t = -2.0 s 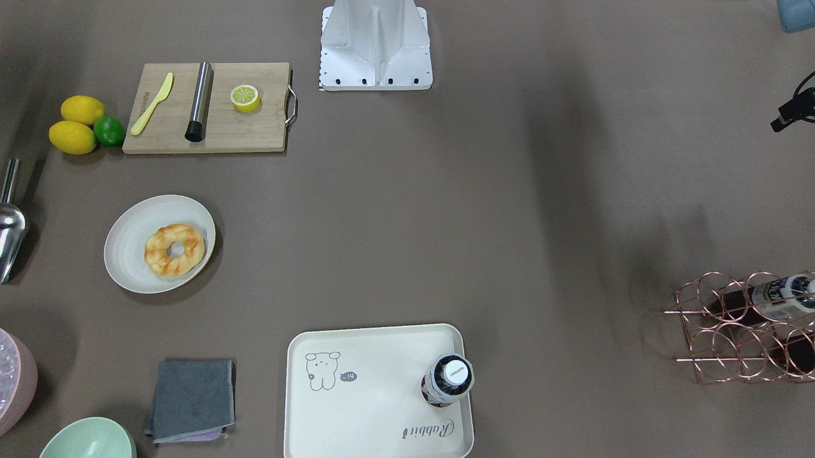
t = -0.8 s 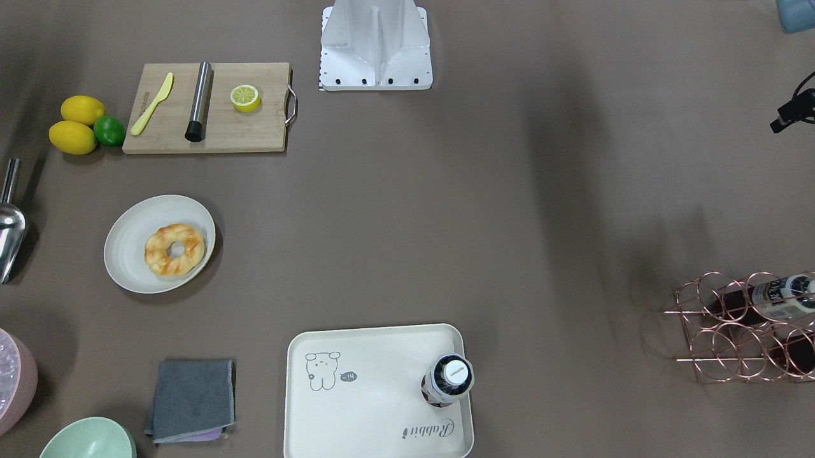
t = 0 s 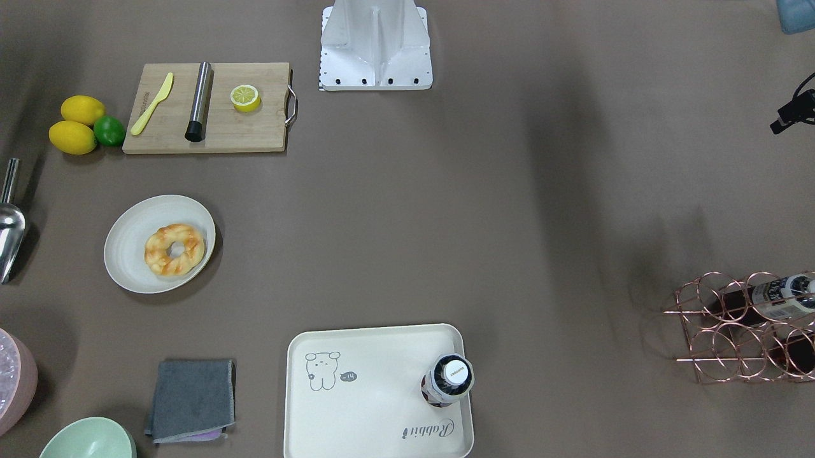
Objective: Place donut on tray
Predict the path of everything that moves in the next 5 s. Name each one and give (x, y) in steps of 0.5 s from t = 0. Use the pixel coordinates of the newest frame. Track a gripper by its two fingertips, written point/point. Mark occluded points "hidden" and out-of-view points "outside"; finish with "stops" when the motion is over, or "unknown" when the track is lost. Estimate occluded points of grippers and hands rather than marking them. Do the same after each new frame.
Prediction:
white plate: (159, 243) (159, 243) (159, 243) (159, 243) (159, 243) (159, 243) (159, 243) (177, 252) (204, 264) (232, 280) (293, 341)
golden donut: (174, 249) (174, 249) (174, 249) (174, 249) (174, 249) (174, 249) (174, 249) (192, 258) (218, 272) (246, 288) (306, 350)
robot's right gripper: outside outside outside (100, 230)/(56, 223) (119, 243)/(86, 236) (130, 241)/(105, 236) (129, 238)/(109, 234) (123, 234)/(122, 233) (138, 235)/(137, 235) (185, 261)/(184, 261) (248, 311)/(247, 310)

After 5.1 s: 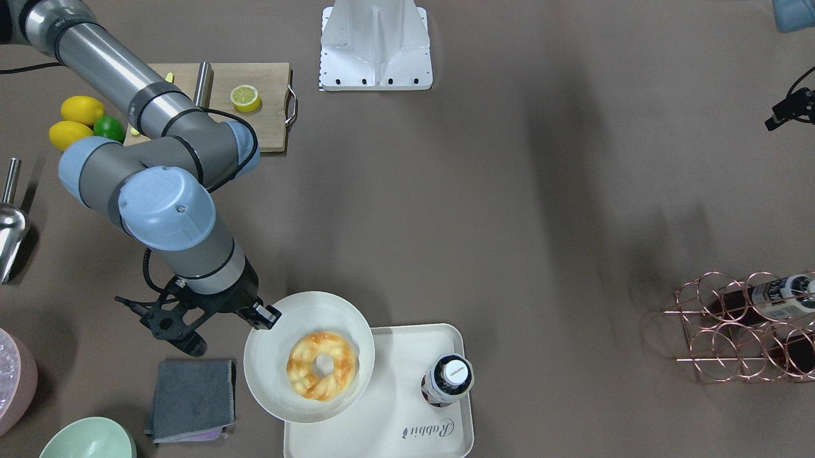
white plate: (308, 356) (335, 378) (358, 396) stops
golden donut: (321, 365) (347, 388) (368, 407) stops
robot's right gripper: (260, 324)/(259, 323) (298, 361)/(297, 360) (316, 363)/(311, 360) (308, 355)/(275, 335) (243, 303)/(201, 285) (108, 240)/(60, 230) outside outside outside outside outside

